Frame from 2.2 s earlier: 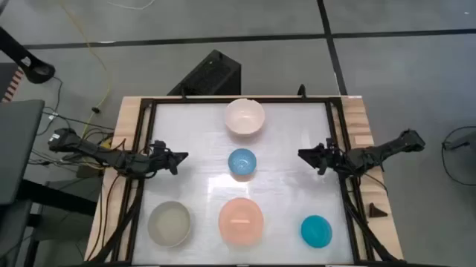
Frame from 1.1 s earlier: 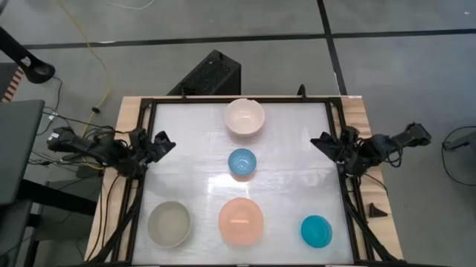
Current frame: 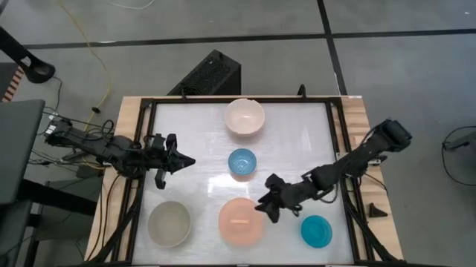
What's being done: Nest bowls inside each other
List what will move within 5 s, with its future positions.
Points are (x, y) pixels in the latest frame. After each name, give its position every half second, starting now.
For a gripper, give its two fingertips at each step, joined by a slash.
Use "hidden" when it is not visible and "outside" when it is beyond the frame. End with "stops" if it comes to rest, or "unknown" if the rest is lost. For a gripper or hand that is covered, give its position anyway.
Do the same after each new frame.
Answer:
peach bowl: (241, 221) (239, 225) (237, 227) (235, 229) (234, 228) (238, 224) (237, 227) (235, 230) (233, 243) (230, 204) (226, 146)
robot's left gripper: (195, 161)/(195, 161) (195, 163)/(195, 163) (196, 163)/(196, 163) (196, 163)/(196, 163) (196, 163)/(196, 163) (196, 163)/(196, 163) (196, 163)/(196, 163) (196, 163)/(196, 163) (196, 163)/(196, 163) (196, 162)/(196, 162) (183, 153)/(183, 153)
robot's right gripper: (255, 208)/(258, 202) (252, 212)/(257, 206) (249, 214)/(251, 210) (243, 206)/(243, 206) (246, 209)/(247, 208) (248, 212)/(252, 207) (248, 212)/(252, 207) (247, 213)/(250, 209) (245, 231)/(247, 228) (222, 213)/(222, 213) (225, 139)/(226, 139)

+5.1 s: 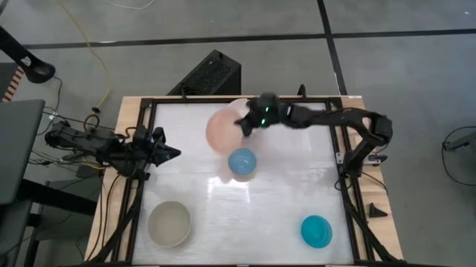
peach bowl: (225, 131) (239, 118) (246, 115) stops
grey-beige bowl: (170, 224) (170, 224) (170, 224) (170, 224) (170, 224) (175, 219) (201, 196) (227, 167) (243, 112) (251, 107) (248, 112)
robot's left gripper: (181, 153)/(181, 153) (194, 164)/(194, 164) (203, 164)/(203, 164) (205, 166)/(205, 166) (185, 188)/(185, 188) (177, 198)/(177, 202) (186, 210)/(185, 211) (226, 155)/(226, 155) (234, 104)/(234, 104) (243, 104)/(243, 104) (234, 109)/(234, 109)
robot's right gripper: (235, 123)/(235, 122) (256, 100)/(257, 100) (253, 105)/(254, 105) (250, 105)/(255, 99) (252, 94)/(257, 86) (263, 96)/(267, 88) (264, 109)/(268, 101) (265, 118)/(270, 109) (266, 128)/(270, 118) (273, 138)/(279, 127) (276, 141)/(281, 130)

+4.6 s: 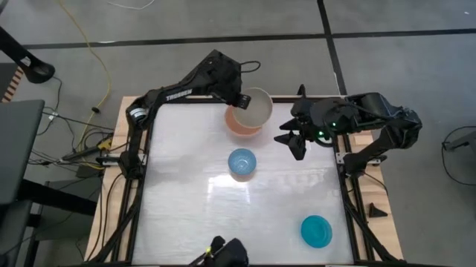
grey-beige bowl: (252, 108) (247, 113) (243, 116) stops
small light blue bowl: (242, 162) (242, 162) (242, 162) (242, 162) (242, 162) (242, 162) (241, 159) (241, 155) (240, 151) (239, 134) (239, 113)
robot's left gripper: (242, 104)/(242, 104) (233, 109)/(233, 109) (232, 111)/(234, 112) (231, 104)/(239, 108) (232, 101)/(239, 107) (234, 138)/(238, 149) (228, 151)/(233, 160) (229, 159)/(236, 164) (240, 159)/(240, 159) (232, 112)/(232, 112) (234, 109)/(234, 109)
robot's right gripper: (274, 139)/(280, 128) (276, 140)/(281, 130) (276, 143)/(281, 132) (277, 146)/(282, 135) (276, 149)/(282, 138) (286, 156)/(292, 145) (295, 167)/(301, 155) (297, 171)/(303, 159) (303, 201)/(309, 188) (301, 239)/(306, 230) (311, 241)/(317, 233)

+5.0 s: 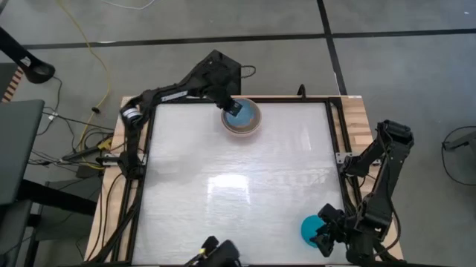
small teal bowl: (316, 231) (316, 231) (316, 231) (316, 231) (311, 229) (301, 218) (281, 176) (260, 133) (246, 109) (245, 112) (244, 116)
robot's left gripper: (234, 109)/(234, 109) (234, 105)/(238, 108) (233, 94)/(240, 99) (230, 78)/(236, 85) (215, 84)/(220, 94) (203, 97)/(208, 110) (199, 111)/(204, 124) (199, 119)/(204, 130) (197, 125)/(203, 134) (196, 123)/(203, 132) (196, 122)/(202, 131)
robot's right gripper: (311, 241)/(317, 233) (318, 245)/(325, 237) (314, 249)/(319, 243) (306, 247)/(310, 238) (309, 254)/(313, 248) (292, 228)/(292, 227) (265, 179)/(265, 179) (251, 127)/(251, 127) (241, 115)/(241, 115) (243, 124)/(243, 124) (239, 125)/(241, 115)

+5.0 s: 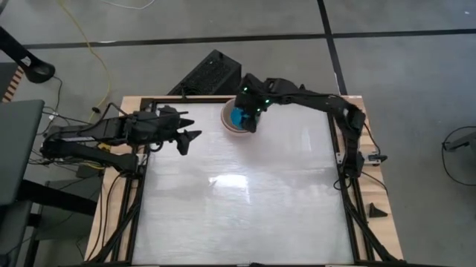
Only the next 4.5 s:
robot's left gripper: (195, 121)/(202, 131) (163, 111)/(168, 120) (166, 125)/(169, 133) (176, 134)/(179, 141) (180, 137)/(182, 145) (184, 148)/(186, 155) stops
robot's right gripper: (239, 124)/(241, 114) (252, 110)/(254, 98) (282, 121)/(287, 109) (285, 148)/(288, 139) (291, 157)/(293, 149) (292, 157)/(292, 152) (291, 156)/(292, 151) (292, 161)/(294, 156) (290, 163)/(292, 158) (290, 164)/(292, 158)

